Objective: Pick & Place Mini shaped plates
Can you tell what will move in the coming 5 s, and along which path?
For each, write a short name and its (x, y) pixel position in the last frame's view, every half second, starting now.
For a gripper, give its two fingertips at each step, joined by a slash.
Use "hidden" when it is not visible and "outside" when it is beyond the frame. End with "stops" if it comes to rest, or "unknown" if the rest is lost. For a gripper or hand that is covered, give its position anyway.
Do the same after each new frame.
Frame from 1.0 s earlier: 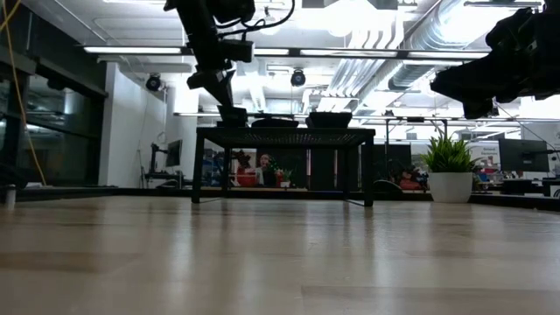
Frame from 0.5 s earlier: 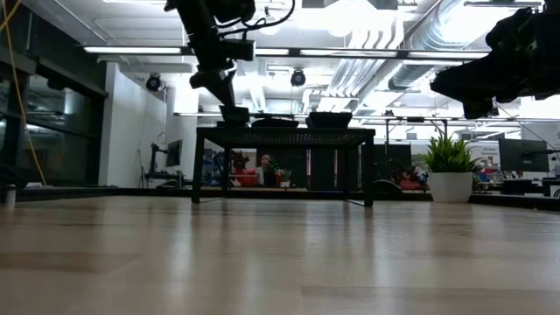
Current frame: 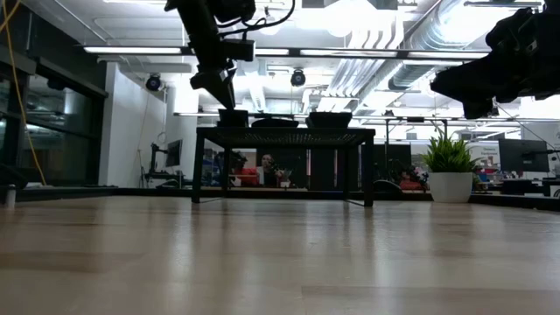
robot's left gripper: (233, 106)/(232, 109) (234, 107)/(232, 110) (239, 96)/(235, 99) (235, 56)/(234, 56) (172, 25)/(172, 25) outside outside outside (130, 62)/(130, 62) (137, 69)/(137, 69) (137, 69)/(137, 70)

